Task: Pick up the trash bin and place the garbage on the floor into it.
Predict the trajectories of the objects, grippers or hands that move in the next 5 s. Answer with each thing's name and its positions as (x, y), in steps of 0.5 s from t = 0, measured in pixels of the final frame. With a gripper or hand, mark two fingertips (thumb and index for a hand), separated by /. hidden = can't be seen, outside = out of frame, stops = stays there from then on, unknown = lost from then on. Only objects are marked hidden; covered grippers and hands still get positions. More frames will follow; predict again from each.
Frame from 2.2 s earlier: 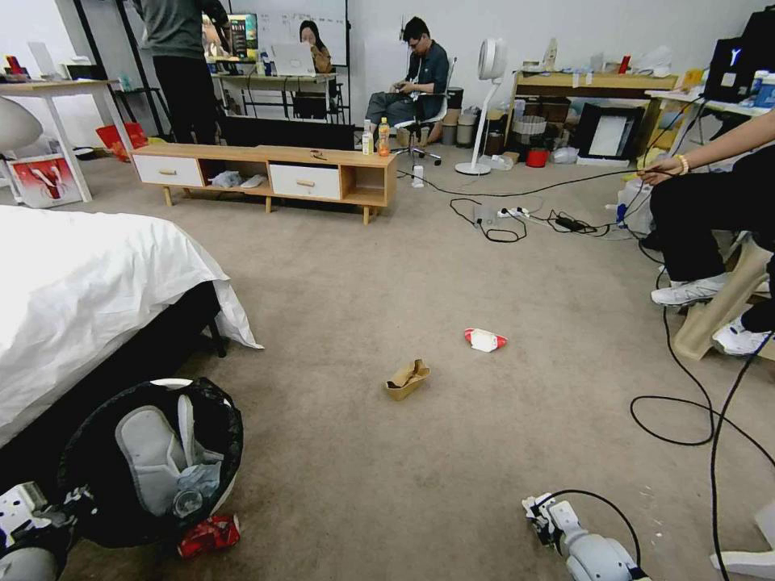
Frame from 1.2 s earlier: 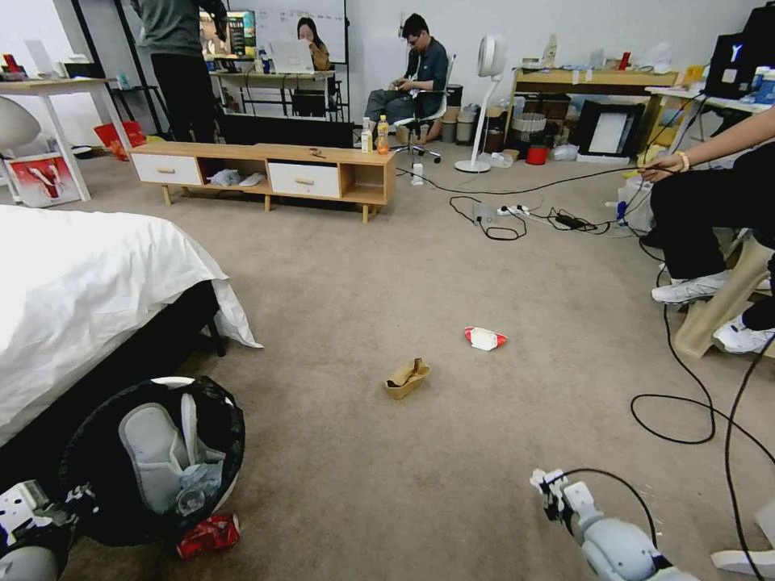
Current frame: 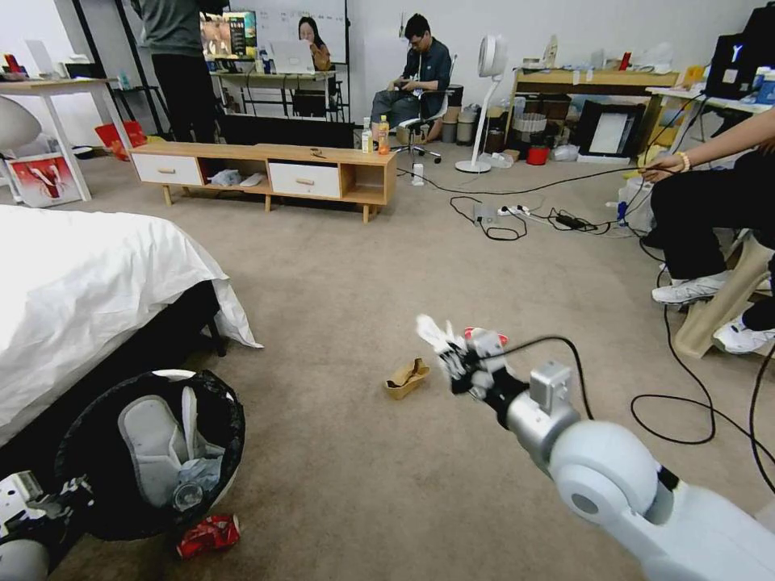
trash bin with black liner: (150, 455) (155, 446) (159, 441) (160, 438) (165, 436) (169, 435) (171, 436) (174, 437) (176, 440) (174, 445) (170, 454)
crumpled white tissue: (437, 338) (353, 290) (251, 310) (171, 377) (179, 410) (196, 424) (208, 417) (217, 405) (221, 445) (226, 452) (225, 456)
robot's left gripper: (84, 473)/(85, 472) (87, 462)/(89, 462) (92, 453)/(94, 452) (95, 448)/(96, 447) (100, 446)/(101, 445) (106, 443)/(107, 443) (110, 444)/(111, 443) (111, 445)/(112, 445) (112, 448)/(113, 447) (111, 453)/(112, 453) (106, 462)/(107, 461)
robot's right gripper: (436, 344)/(436, 344) (362, 291)/(362, 291) (244, 321)/(244, 321) (172, 387)/(171, 387) (182, 423)/(182, 423) (204, 435)/(204, 435) (223, 426)/(223, 427) (231, 416)/(221, 423) (234, 398)/(195, 425) (255, 362)/(199, 398) (392, 269)/(337, 286)

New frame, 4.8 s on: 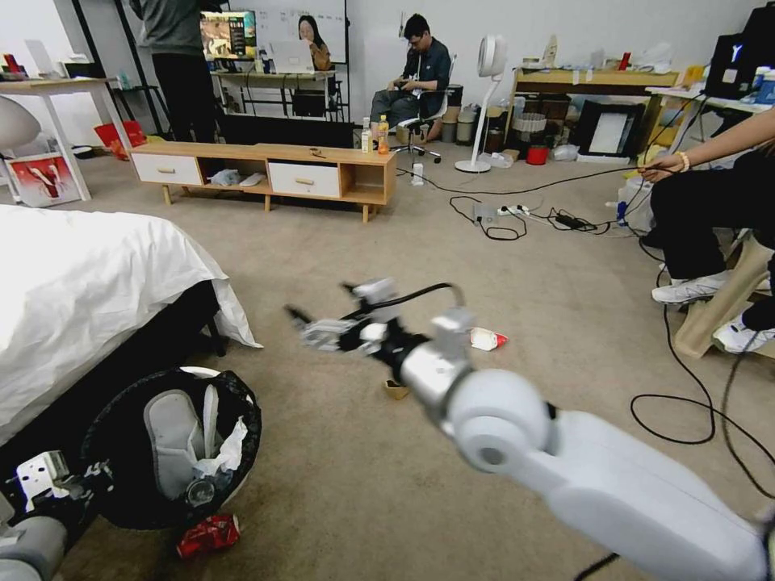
trash bin with black liner: (171, 449) (169, 460) (168, 472) (166, 483) (167, 483) (167, 484) (165, 487) (165, 489) (164, 490) (166, 493) (168, 497)
crumpled white tissue: (225, 451) (224, 462) (222, 472) (220, 483) (222, 483) (223, 483) (219, 485) (219, 487) (218, 488) (220, 493) (223, 499)
crushed red soda can: (208, 535) (208, 535) (208, 535) (208, 535) (208, 535) (217, 530) (248, 513) (281, 499) (319, 488) (364, 484) (409, 481)
human hand with bracelet: (639, 168)/(638, 174) (639, 169)/(638, 175) (639, 169)/(638, 175) (639, 169)/(638, 176) (641, 169)/(639, 176) (654, 171)/(653, 177) (722, 180)/(719, 186) outside outside outside outside
robot's left gripper: (107, 458)/(108, 457) (97, 476)/(99, 476) (98, 485)/(99, 485) (95, 494)/(96, 494) (97, 496)/(98, 495) (97, 497)/(99, 496) (93, 500)/(95, 499) (93, 502)/(94, 501) (90, 505)/(92, 504) (90, 505)/(91, 504) (95, 512)/(97, 511)
robot's right gripper: (334, 295)/(279, 319) (498, 204)/(438, 211) (638, 239)/(562, 243) (656, 313)/(570, 320) (636, 364)/(555, 365) (636, 362)/(556, 363) (629, 359)/(550, 362) stops

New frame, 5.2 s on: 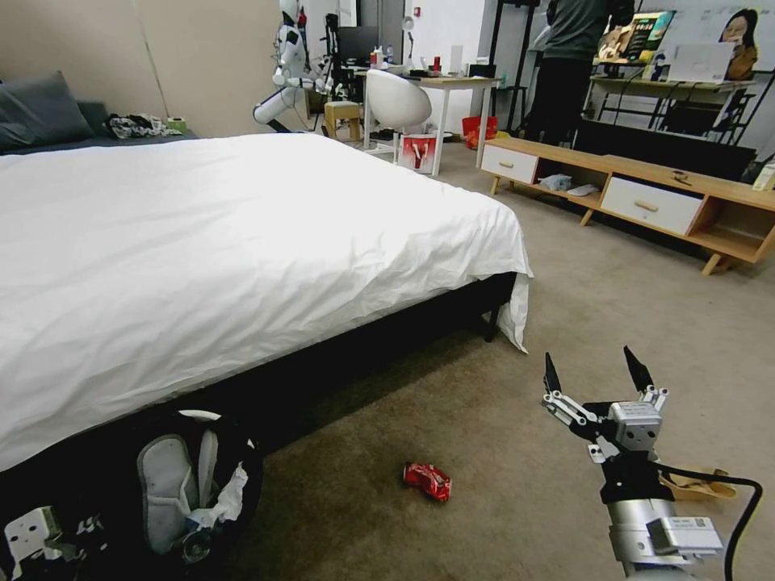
trash bin with black liner: (170, 499) (171, 499) (172, 500) (172, 500) (171, 501) (170, 502) (170, 504) (173, 514) (175, 522) (177, 530) (179, 534)
crumpled white tissue: (224, 501) (225, 502) (225, 503) (225, 504) (225, 505) (225, 505) (224, 509) (225, 522) (225, 534) (225, 546) (226, 552)
crushed red soda can: (427, 481) (427, 481) (427, 481) (425, 481) (407, 480) (396, 480) (396, 486) (397, 508) (398, 519) (399, 530) (400, 536)
robot's right gripper: (627, 356)/(549, 360) (628, 358)/(550, 363) (630, 361)/(552, 365) (630, 364)/(551, 367) (628, 365)/(550, 368) (625, 366)/(548, 370) (624, 368)/(547, 372) (621, 368)/(544, 373) (612, 369)/(536, 375) (608, 369)/(534, 375) (605, 365)/(532, 376)

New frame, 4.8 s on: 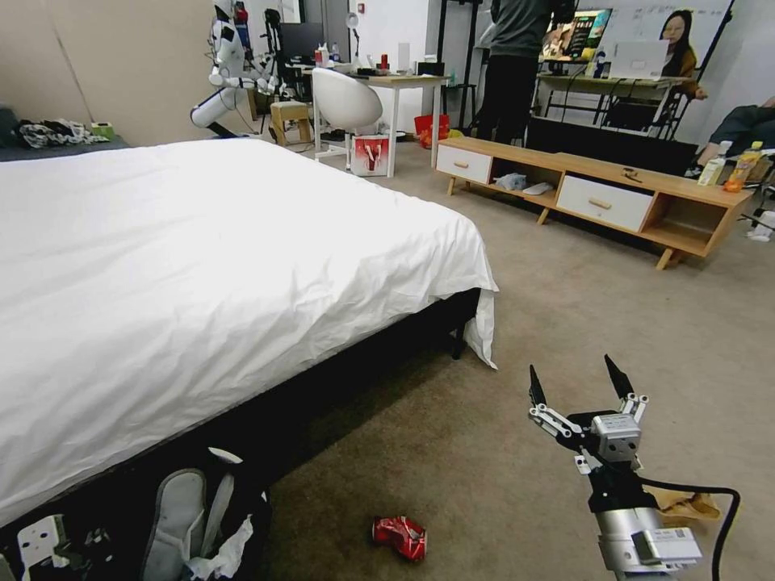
robot's left gripper: (98, 514)/(99, 513) (98, 513)/(99, 512) (101, 511)/(102, 510) (103, 512)/(105, 512) (117, 507)/(118, 506) (115, 512)/(116, 511) (111, 515)/(113, 514) (109, 515)/(111, 515) stops
robot's right gripper: (607, 364)/(533, 373) (584, 386)/(520, 400) (537, 423)/(483, 440) (493, 433)/(453, 470) (474, 464)/(444, 510) (431, 463)/(402, 507) (418, 479)/(391, 522) (423, 495)/(397, 537) (418, 496)/(393, 536) (413, 505)/(388, 545) (421, 509)/(397, 546)

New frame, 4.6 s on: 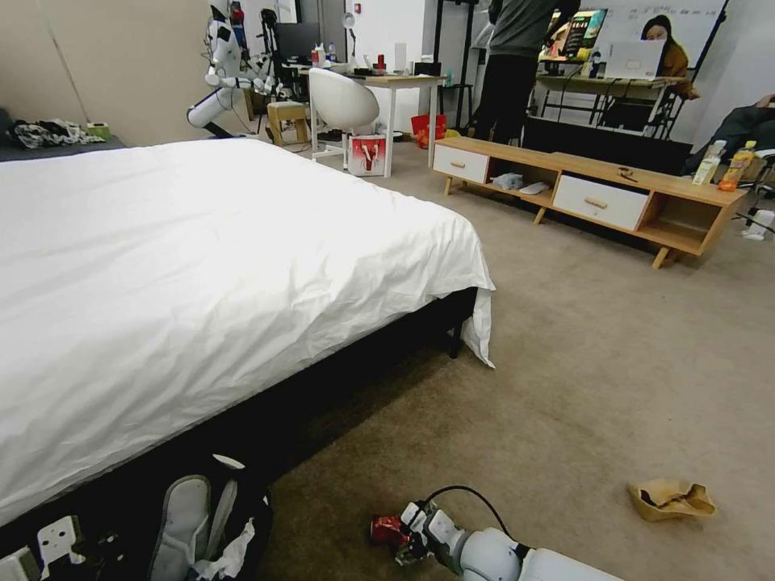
trash bin with black liner: (180, 541) (180, 542) (180, 542) (181, 542) (195, 529) (219, 500) (231, 481) (235, 475) stops
crumpled white tissue: (228, 557) (228, 557) (228, 558) (228, 557) (240, 544) (263, 512) (276, 493) stops
crushed red soda can: (397, 534) (400, 530) (404, 525) (410, 515) (423, 474) (424, 422) (374, 374) (303, 345) (255, 382) (208, 419) (211, 438)
robot's left gripper: (108, 520)/(109, 520) (108, 521)/(109, 520) (108, 523)/(109, 522) (110, 523)/(111, 522) (122, 511)/(123, 510) (153, 480)/(154, 479) (165, 465)/(167, 464) stops
robot's right gripper: (415, 506)/(389, 545) (421, 511)/(397, 547) (412, 519)/(395, 543) (416, 520)/(408, 533) (434, 470)/(424, 481) (435, 425)/(424, 435) (396, 373)/(386, 381) (300, 337)/(287, 347) (228, 383)/(214, 394) (216, 424)/(202, 437) (237, 444)/(224, 456)

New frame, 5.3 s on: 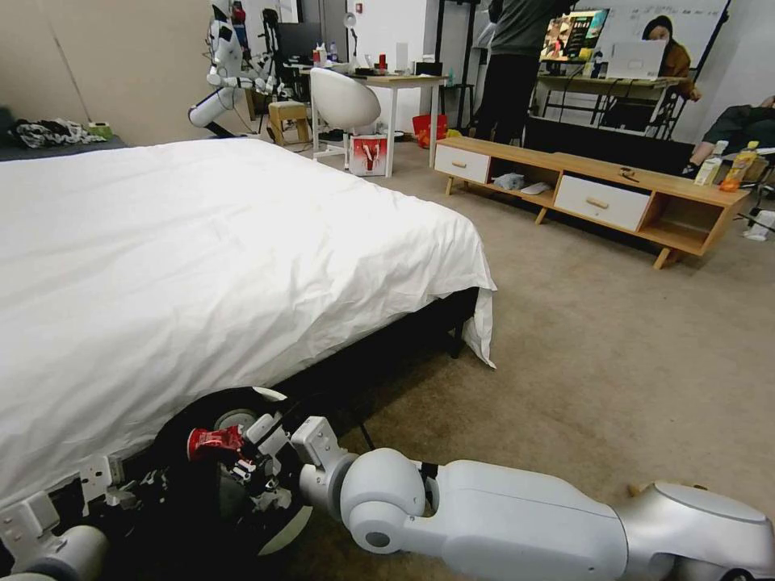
trash bin with black liner: (235, 473) (235, 475) (230, 479) (223, 484) (215, 494) stops
crumpled white tissue: (277, 489) (277, 489) (273, 491) (268, 495) (261, 505) (261, 508) (264, 509) (268, 511) (265, 513) (264, 508) (263, 505)
crushed red soda can: (216, 444) (223, 493) (221, 497) (218, 504) (207, 517) (206, 519) (209, 519) (211, 519) (208, 522) (207, 517) (205, 514)
robot's left gripper: (168, 462)/(170, 462) (168, 463)/(169, 463) (164, 464)/(165, 463) (151, 472)/(153, 471) (136, 487)/(137, 487) (139, 488)/(140, 487) (145, 487)/(146, 486) stops
robot's right gripper: (238, 448)/(224, 461) (264, 432)/(222, 473) (288, 396)/(241, 439) (381, 297)/(329, 329) (528, 207)/(467, 212) (694, 244)/(610, 247) (708, 290)/(618, 290) (672, 327)/(588, 327) (666, 331)/(585, 331) (670, 332)/(589, 331) (674, 334)/(592, 332)

